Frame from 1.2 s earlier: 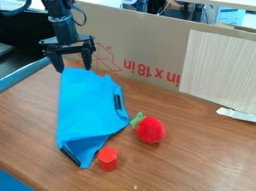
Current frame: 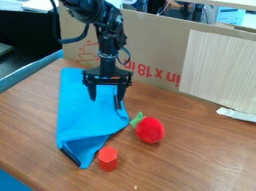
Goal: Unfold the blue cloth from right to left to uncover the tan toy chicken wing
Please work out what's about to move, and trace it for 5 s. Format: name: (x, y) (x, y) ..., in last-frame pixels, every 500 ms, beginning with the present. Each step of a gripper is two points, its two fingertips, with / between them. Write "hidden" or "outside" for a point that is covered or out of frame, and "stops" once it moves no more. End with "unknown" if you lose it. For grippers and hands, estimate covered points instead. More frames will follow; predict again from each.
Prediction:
blue cloth: (88, 112) (88, 112) (88, 112) (88, 112) (88, 112) (87, 112) (84, 115) (76, 117) (63, 113) (54, 113) (50, 114)
black robot gripper: (94, 100)/(120, 101) (98, 103)/(124, 103) (101, 106)/(126, 106) (103, 109)/(125, 109) (110, 110)/(119, 110) (108, 102)/(113, 102) (90, 89)/(96, 89) (57, 80)/(63, 79) (25, 83)/(31, 82) (4, 97)/(10, 97) (1, 107)/(6, 107)

